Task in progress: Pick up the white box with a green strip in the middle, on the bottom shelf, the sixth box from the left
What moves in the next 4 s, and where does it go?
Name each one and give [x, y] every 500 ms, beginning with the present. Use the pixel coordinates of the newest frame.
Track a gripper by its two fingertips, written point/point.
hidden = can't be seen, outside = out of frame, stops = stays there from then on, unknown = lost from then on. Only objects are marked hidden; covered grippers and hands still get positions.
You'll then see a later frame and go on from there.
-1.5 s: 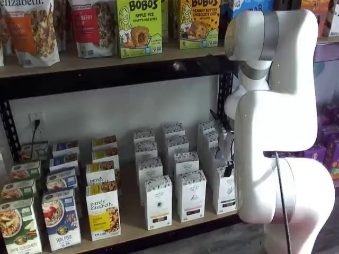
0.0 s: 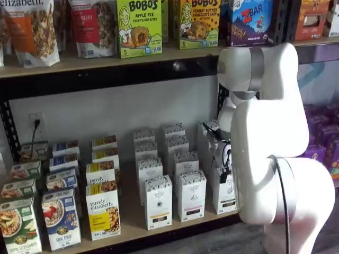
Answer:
robot gripper: [222, 183]/[219, 171] [224, 185]/[220, 173] [225, 186]/[222, 175] [226, 185]/[222, 177] [225, 185]/[222, 177] [225, 186]/[222, 178] [226, 189]/[223, 182] [229, 190]/[225, 182] [228, 186]/[225, 178]

